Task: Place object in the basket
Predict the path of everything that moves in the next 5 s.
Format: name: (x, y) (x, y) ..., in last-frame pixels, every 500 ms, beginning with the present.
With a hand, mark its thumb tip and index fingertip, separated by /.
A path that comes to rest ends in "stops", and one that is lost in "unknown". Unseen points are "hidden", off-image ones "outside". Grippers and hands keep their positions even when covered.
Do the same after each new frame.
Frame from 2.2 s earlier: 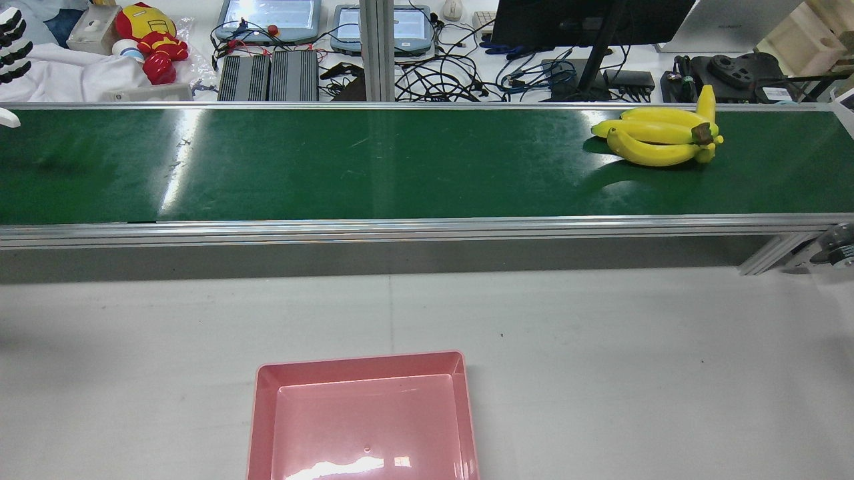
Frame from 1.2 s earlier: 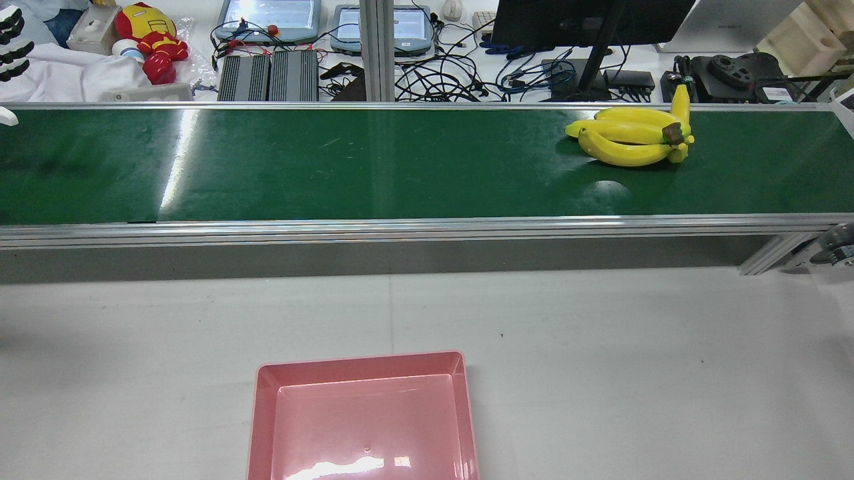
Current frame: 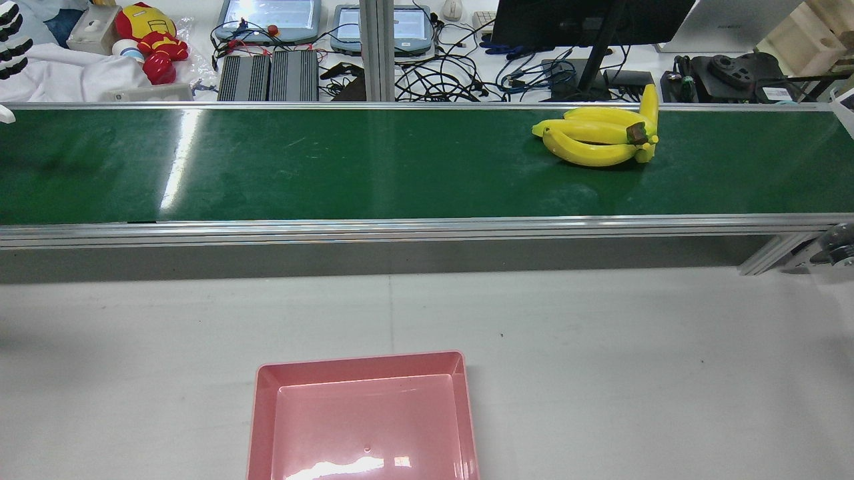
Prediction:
bunch of yellow bananas: (599, 133) (585, 133) (572, 133) (558, 133) (545, 133) (531, 133) (517, 133) (503, 133) (490, 133) (475, 133) (460, 133)
left five-fingered robot hand: (13, 120)/(27, 60) (15, 121)/(27, 61) (13, 122)/(25, 62) (12, 121)/(25, 61) (14, 118)/(28, 57) (18, 114)/(32, 52) (18, 108)/(32, 46) (19, 99)/(31, 36) (21, 90)/(31, 25) (23, 84)/(33, 21) (25, 79)/(34, 17)

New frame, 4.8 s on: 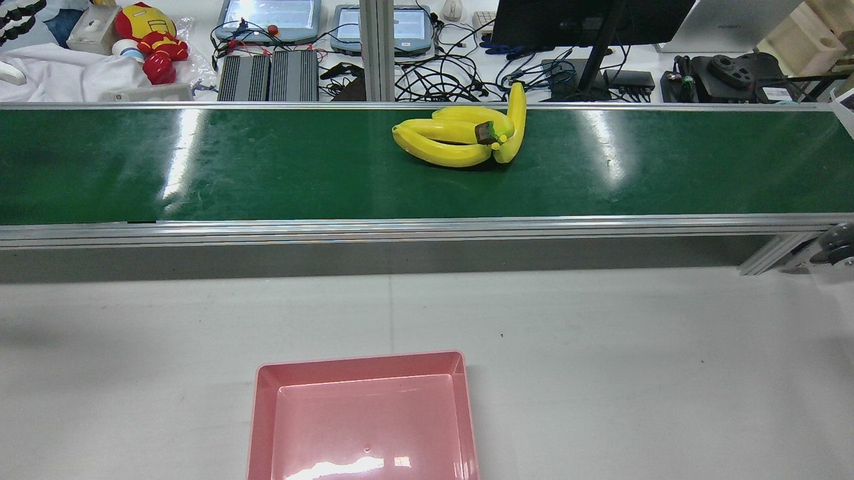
bunch of yellow bananas: (464, 133) (450, 133) (435, 133) (420, 133) (405, 133) (389, 133) (374, 133) (359, 133) (343, 133) (327, 133) (312, 133)
left five-fingered robot hand: (24, 81)/(35, 20) (27, 75)/(31, 11) (30, 68)/(28, 3) (66, 83)/(63, 10) (88, 108)/(90, 25) (109, 130)/(115, 40) (127, 144)/(135, 54) (133, 149)/(142, 58) (142, 146)/(147, 54) (156, 142)/(160, 37) (178, 147)/(184, 35)

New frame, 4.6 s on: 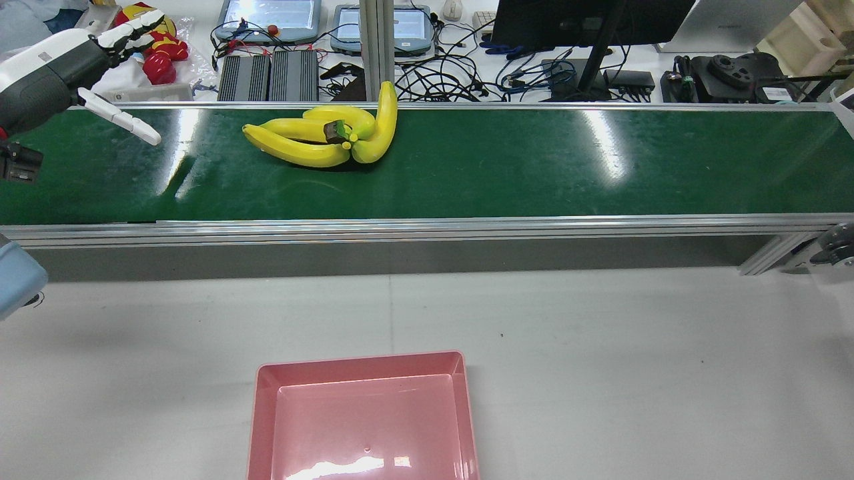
bunch of yellow bananas: (324, 133) (309, 133) (294, 132) (279, 132) (264, 132) (249, 132) (232, 132) (218, 133) (213, 141) stops
left five-fingered robot hand: (159, 141)/(163, 33) (182, 148)/(190, 35) (206, 154)/(216, 38) (220, 149)/(235, 46) (226, 134)/(245, 60) (237, 177)/(239, 59) (244, 173)/(248, 72) (247, 175)/(257, 99) (247, 180)/(246, 124) (240, 164)/(219, 120) (222, 147)/(204, 109)

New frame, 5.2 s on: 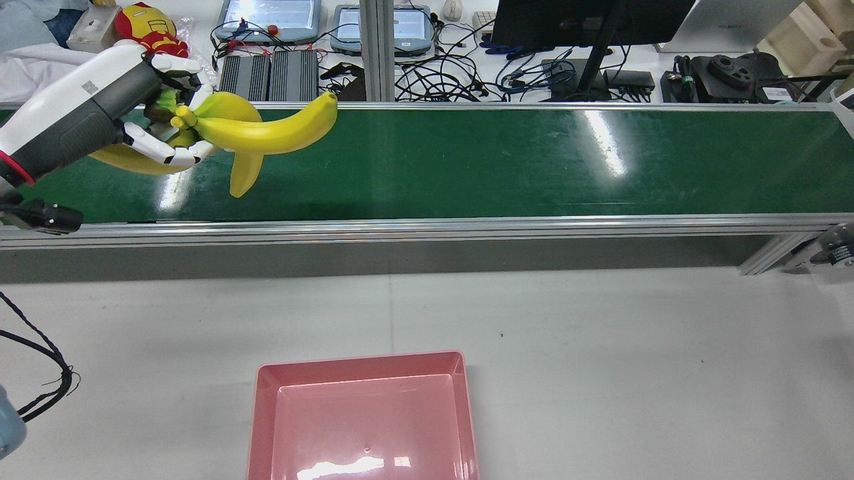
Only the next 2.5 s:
bunch of yellow bananas: (212, 137) (277, 263) (325, 351) (358, 401) (391, 449) (391, 449)
left five-fingered robot hand: (211, 147)/(194, 107) (258, 272)/(248, 233) (292, 357)/(295, 300) (313, 404)/(334, 311) (332, 449)/(372, 321) (284, 438)/(346, 297)

